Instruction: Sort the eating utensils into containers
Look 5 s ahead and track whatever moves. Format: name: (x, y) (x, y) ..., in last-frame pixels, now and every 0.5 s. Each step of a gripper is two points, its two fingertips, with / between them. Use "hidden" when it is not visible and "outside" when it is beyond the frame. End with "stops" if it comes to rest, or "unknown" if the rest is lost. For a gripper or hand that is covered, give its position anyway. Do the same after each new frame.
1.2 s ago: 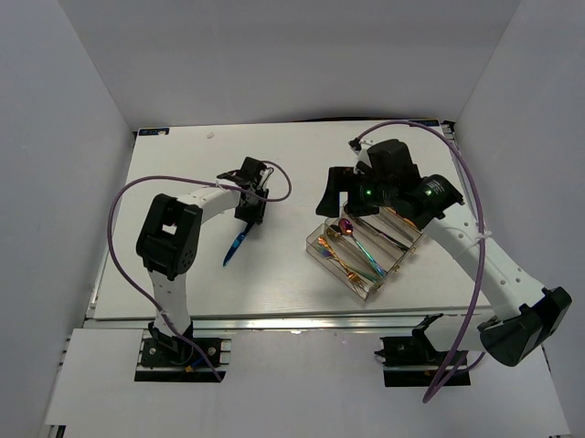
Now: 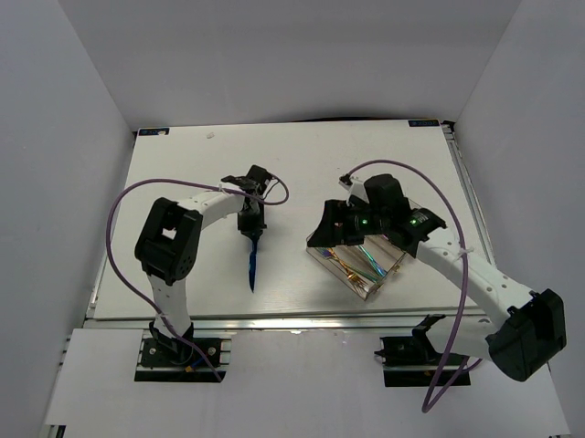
blue metallic knife: (253, 256) (254, 259) (252, 261) (253, 262) (255, 264) (261, 261) (269, 263) (302, 247) (338, 227) (374, 213) (384, 217)
robot's left gripper: (254, 237)/(257, 237) (254, 240)/(257, 240) (251, 243)/(257, 243) (252, 244)/(257, 244) (252, 245)/(257, 244) (257, 237)/(261, 236) (263, 240)/(267, 239) (259, 232)/(271, 228) (213, 196)/(244, 182) (205, 231)/(237, 221) (209, 245)/(241, 237)
robot's right gripper: (308, 243)/(328, 241) (296, 257)/(315, 253) (295, 256)/(314, 254) (297, 255)/(316, 252) (296, 268)/(315, 266) (276, 275)/(294, 272) (263, 274)/(276, 272) (264, 271)/(264, 271) (322, 232)/(322, 232) (380, 220)/(380, 220) (383, 228)/(383, 228)

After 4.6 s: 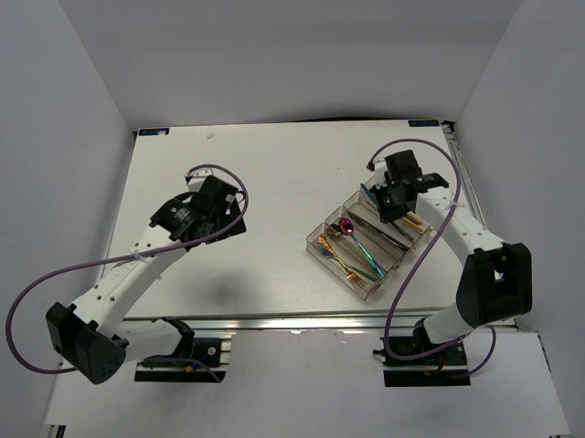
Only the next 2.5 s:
blue metallic knife: (384, 211) (383, 220) (378, 229) stops
robot's left gripper: (204, 236)/(236, 227) (210, 245)/(241, 237) (212, 244)/(243, 238) (198, 195)/(232, 187) (144, 216)/(175, 197) unknown
robot's right gripper: (383, 219)/(383, 219) (383, 228)/(383, 228) (381, 227)/(392, 223) (393, 169)/(427, 171) (426, 224)/(463, 228) unknown

